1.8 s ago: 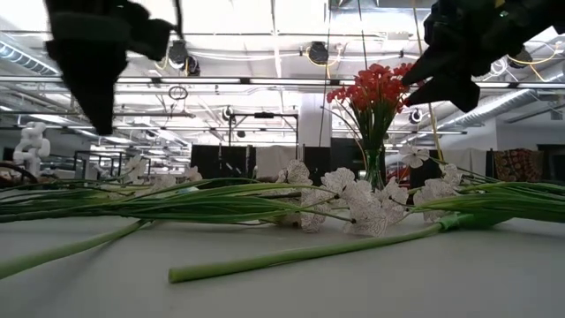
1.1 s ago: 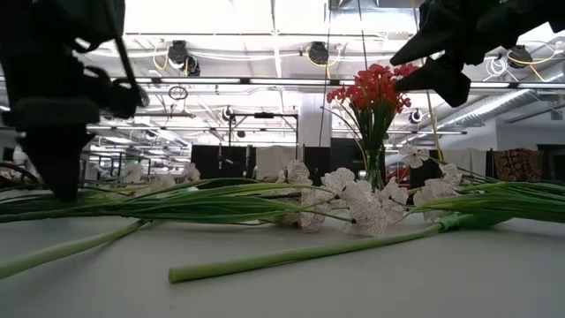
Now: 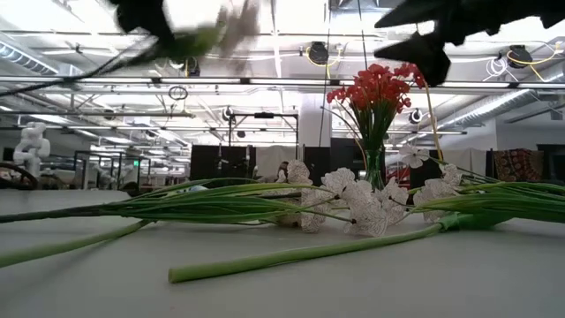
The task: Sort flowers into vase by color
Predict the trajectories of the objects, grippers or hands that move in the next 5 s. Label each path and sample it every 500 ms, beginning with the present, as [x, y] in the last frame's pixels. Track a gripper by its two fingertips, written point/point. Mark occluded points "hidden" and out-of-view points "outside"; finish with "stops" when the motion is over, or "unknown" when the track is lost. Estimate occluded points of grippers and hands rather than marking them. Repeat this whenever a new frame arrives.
white flower bunch with green leaves: [177, 44] [238, 21] [317, 14] hidden hidden hidden hidden hidden hidden hidden hidden
robot's left gripper: [183, 53]/[183, 52] outside outside outside outside outside outside outside [277, 2]/outside [285, 35]/[292, 9] [342, 86]/[358, 63]
robot's right gripper: [373, 25]/[372, 51] outside outside outside outside outside outside outside outside outside outside

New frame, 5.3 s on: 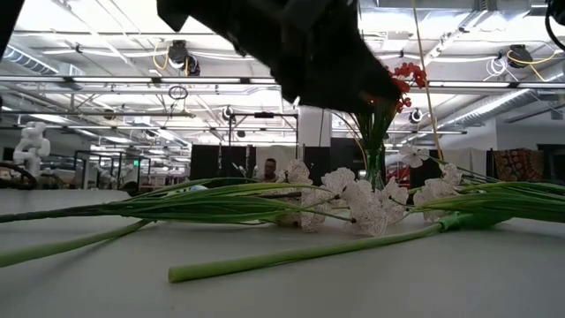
white flower bunch with green leaves: [486, 195] [486, 195] [486, 195] [486, 195] [484, 202] [461, 150] hidden hidden hidden hidden hidden
robot's left gripper: [370, 111]/[393, 97] [351, 121]/[369, 106] [329, 108]/[341, 87] [301, 102]/[301, 75] [298, 100]/[297, 70] [297, 98]/[299, 77] [291, 19]/outside outside [324, 31]/outside [314, 47]/[333, 17] [311, 64]/[331, 35]
robot's right gripper: outside outside [485, 75]/[500, 89] [474, 143]/[493, 154] [486, 210]/[494, 211] [419, 131]/[419, 131] outside outside outside outside outside

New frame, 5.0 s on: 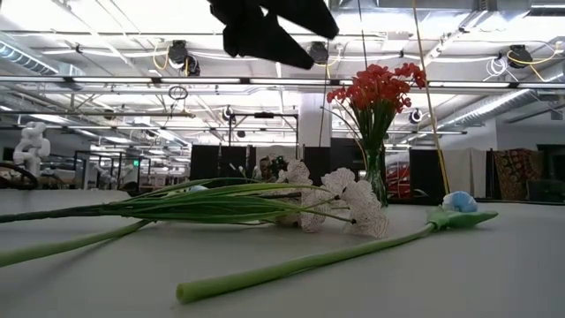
robot's left gripper: [311, 64]/[331, 35] [309, 81]/[333, 55] [313, 73]/[344, 38] [315, 58]/[350, 21] [314, 58]/[349, 23] [314, 58]/[348, 26] [316, 60]/[348, 32] [316, 62]/[349, 36] [317, 64]/[352, 33] [317, 61]/[353, 31] [319, 55]/[356, 23]

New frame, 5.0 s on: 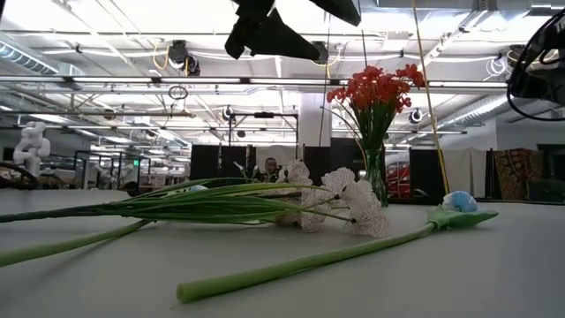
white flower bunch with green leaves: [238, 203] [238, 203] [238, 203] [238, 203] [238, 203] [240, 199] [247, 178] [263, 108] [322, 13] [405, 10] [470, 11]
blue and white tulip: [115, 230] [115, 230] [115, 230] [115, 230] [115, 230] [124, 228] [171, 217] [205, 211] [214, 211] stops
robot's left gripper: [319, 55]/[356, 23] [319, 55]/[356, 23] [319, 55]/[356, 23] [317, 56]/[355, 22] [286, 105]/[327, 72] [177, 173]/[193, 159] [171, 229]/[165, 246] [192, 129]/[192, 128] outside outside outside
robot's right gripper: outside outside outside outside outside outside outside outside/[542, 10] outside outside outside

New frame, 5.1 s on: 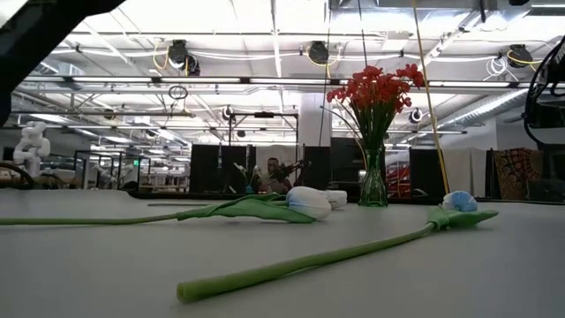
white flower bunch with green leaves: [482, 11] [489, 11] [508, 13] [507, 16] hidden hidden hidden hidden hidden hidden hidden

